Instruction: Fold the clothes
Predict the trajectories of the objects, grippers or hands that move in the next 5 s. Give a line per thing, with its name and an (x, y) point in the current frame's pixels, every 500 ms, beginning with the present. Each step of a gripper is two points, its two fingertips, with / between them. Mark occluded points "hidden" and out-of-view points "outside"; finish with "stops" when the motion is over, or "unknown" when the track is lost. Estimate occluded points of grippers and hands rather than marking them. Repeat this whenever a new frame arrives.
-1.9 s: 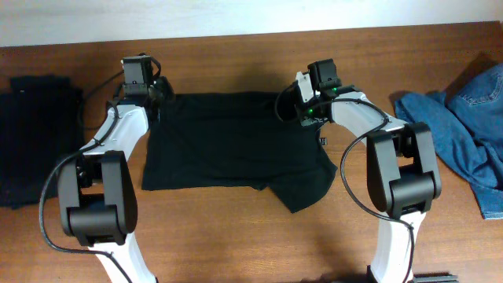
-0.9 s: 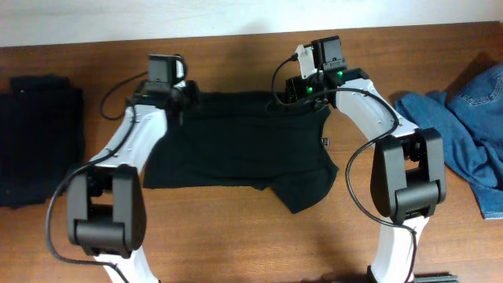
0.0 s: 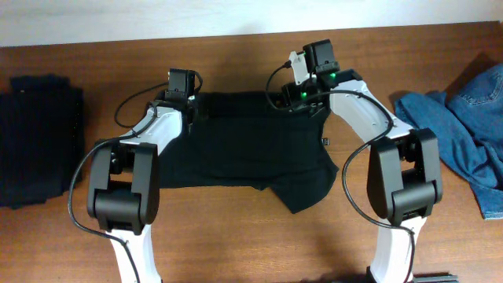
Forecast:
robot's left gripper: (193, 108)/(195, 107) (193, 108)/(195, 107) (193, 108)/(195, 107) (193, 108)/(195, 107) (193, 108)/(195, 107) (189, 109)/(199, 107) (182, 93)/(202, 91) (171, 75)/(192, 73) (175, 92)/(195, 90) (177, 97)/(196, 95) (173, 102)/(192, 101)
robot's right gripper: (283, 98)/(300, 92) (283, 99)/(299, 94) (285, 103)/(299, 100) (291, 98)/(291, 98) (287, 72)/(287, 72) (279, 61)/(303, 58) (285, 65)/(317, 61) (299, 90)/(321, 88) (293, 110)/(297, 110) (292, 120)/(292, 120) (292, 121)/(292, 121)

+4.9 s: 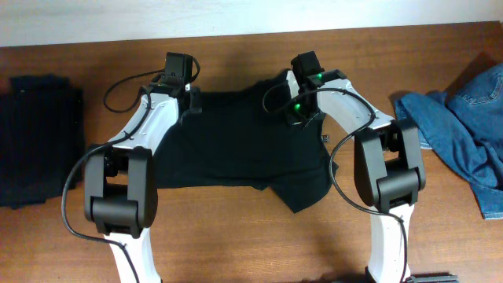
robot's left gripper: (174, 103)/(193, 101) (173, 100)/(192, 98) (172, 103)/(191, 102) (168, 106)/(183, 105) (166, 106)/(181, 105) (173, 104)/(173, 104) (174, 88)/(174, 88) (162, 68)/(182, 71) (149, 81)/(174, 84) (150, 117)/(187, 118) (156, 163)/(192, 160)
robot's right gripper: (292, 120)/(292, 120) (292, 123)/(292, 123) (292, 123)/(292, 123) (292, 123)/(292, 123) (292, 123)/(292, 123) (292, 123)/(292, 123) (291, 122)/(291, 122) (291, 122)/(291, 122) (290, 122)/(292, 121) (291, 110)/(311, 106) (320, 137)/(342, 136)

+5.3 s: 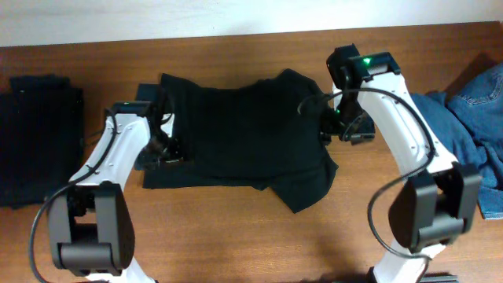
robot's left gripper: (156, 167)/(191, 161) (146, 165)/(184, 157) (145, 180)/(181, 172) (137, 186)/(172, 176) (138, 186)/(173, 175) (138, 180)/(171, 171) (140, 184)/(173, 174) (140, 184)/(173, 175) (140, 184)/(173, 174) (140, 184)/(173, 174) (151, 181)/(162, 177)
robot's right gripper: (328, 144)/(353, 143) (334, 162)/(370, 165) (322, 175)/(355, 178) (319, 180)/(346, 183) (318, 185)/(343, 188) (316, 184)/(342, 188) (315, 183)/(341, 188) (316, 185)/(337, 190) (315, 182)/(335, 187) (314, 182)/(334, 187) (319, 185)/(330, 188)

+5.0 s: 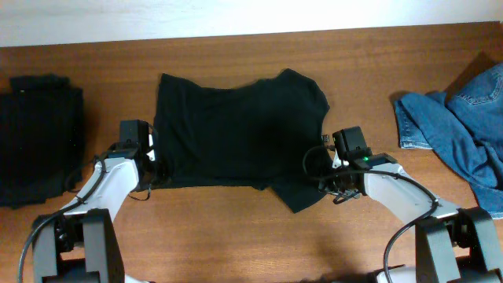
black T-shirt: (243, 137) (243, 137) (243, 137) (243, 137) (243, 137) (242, 137) (241, 138) (240, 138) (240, 132) (240, 128) (240, 124)
robot's left gripper: (150, 181)/(163, 177) (157, 179)/(157, 179) (156, 178)/(156, 178) (142, 181)/(164, 175) (142, 182)/(164, 176) (154, 177)/(157, 176) (155, 180)/(155, 180) (154, 180)/(154, 180) (150, 164)/(150, 164) (150, 164)/(150, 164) (153, 152)/(153, 152)
robot's right gripper: (319, 184)/(330, 187) (323, 187)/(325, 188) (324, 188)/(324, 188) (324, 188)/(324, 188) (323, 188)/(324, 188) (324, 188)/(324, 188) (324, 185)/(324, 185) (323, 171)/(323, 171) (328, 169)/(328, 169) (332, 157)/(332, 158) (330, 149)/(330, 149)

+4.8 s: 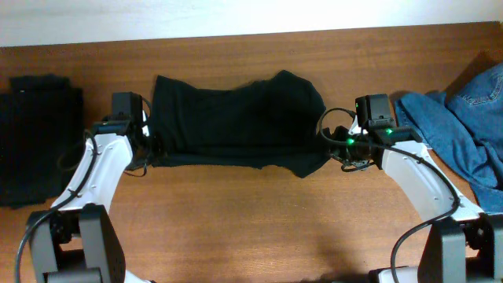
black T-shirt: (240, 125) (240, 122) (240, 119) (242, 117) (244, 115) (244, 113) stops
robot's left gripper: (153, 156)/(153, 156) (153, 146)/(153, 146) (154, 144)/(154, 144) (155, 141)/(155, 141) (153, 129)/(153, 129) (153, 124)/(153, 124) (153, 127)/(153, 127) (149, 128)/(153, 126) (147, 129)/(159, 122) (162, 130)/(169, 126) (169, 129)/(173, 127)
robot's right gripper: (331, 151)/(331, 151) (325, 143)/(326, 143) (334, 137)/(335, 137) (341, 139)/(341, 139) (342, 139)/(342, 139) (336, 135)/(336, 136) (336, 128)/(336, 128) (336, 124)/(336, 124) (328, 111)/(348, 129) (317, 134)/(343, 141) (310, 148)/(328, 149)

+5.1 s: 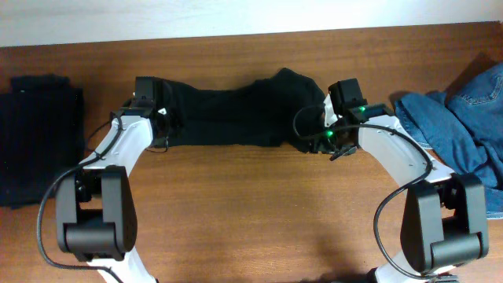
robot's left gripper: (171, 131)/(174, 129) (170, 132)/(173, 130) (169, 131)/(172, 129) (169, 131)/(172, 129) (169, 131)/(172, 129) (169, 131)/(172, 130) (169, 131)/(172, 130) (168, 130)/(173, 128) (155, 104)/(172, 98) (172, 131)/(192, 126) (168, 145)/(195, 136)
robot's right gripper: (308, 146)/(326, 148) (312, 143)/(326, 145) (307, 147)/(319, 150) (309, 144)/(321, 148) (315, 148)/(315, 148) (303, 114)/(303, 114) (306, 96)/(306, 96) (289, 81)/(313, 89) (293, 107)/(307, 106) (300, 120)/(301, 120) (300, 126)/(300, 126)

